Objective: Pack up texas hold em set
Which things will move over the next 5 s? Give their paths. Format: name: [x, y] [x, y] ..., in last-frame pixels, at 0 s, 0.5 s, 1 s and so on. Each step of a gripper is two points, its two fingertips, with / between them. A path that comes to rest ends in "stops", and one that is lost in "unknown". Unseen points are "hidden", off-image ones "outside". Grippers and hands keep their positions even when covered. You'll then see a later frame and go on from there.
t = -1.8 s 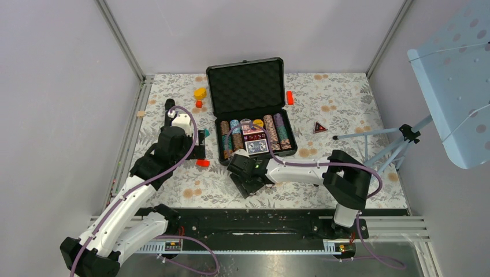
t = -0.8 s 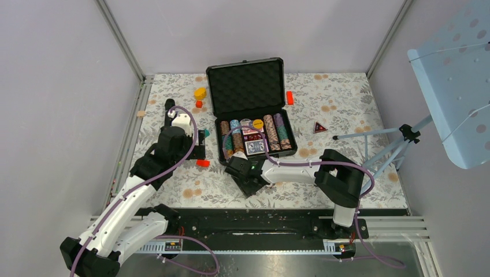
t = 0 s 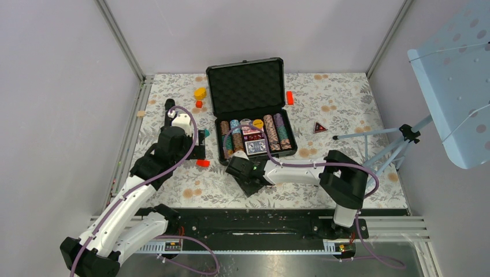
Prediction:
robot's right gripper: [249, 192]/[256, 187] [247, 192]/[259, 183] [248, 192]/[256, 186] [249, 191]/[256, 186] [250, 189]/[257, 184] [248, 192]/[260, 184] [250, 190]/[257, 185] [252, 190]/[259, 186] [253, 186]/[261, 181] [256, 181]/[266, 175] [251, 188]/[261, 181]

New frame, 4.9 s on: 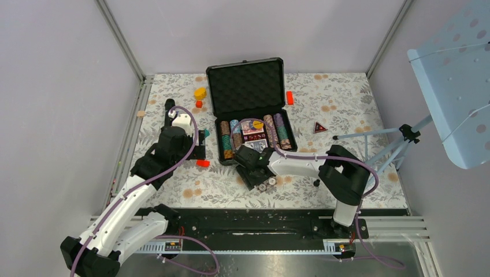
robot's right gripper: [252, 187]/[261, 181] [252, 186]/[262, 181] [255, 188]/[267, 183] [259, 191]/[270, 187] [259, 194]/[270, 189] [260, 192]/[269, 188] [261, 190]/[268, 187] [258, 185]/[270, 180] [256, 180]/[265, 176] stops

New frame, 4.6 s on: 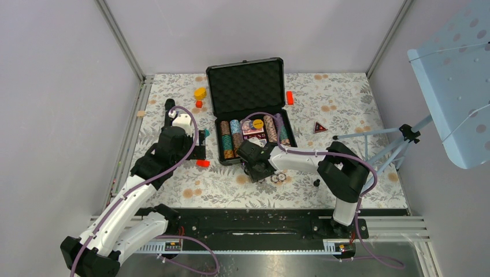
robot's right gripper: [256, 180]/[265, 176] [257, 180]/[265, 177] [262, 181]/[269, 178] [260, 182]/[272, 177] [261, 183]/[271, 177] [262, 182]/[270, 178] [257, 190]/[265, 185] stops

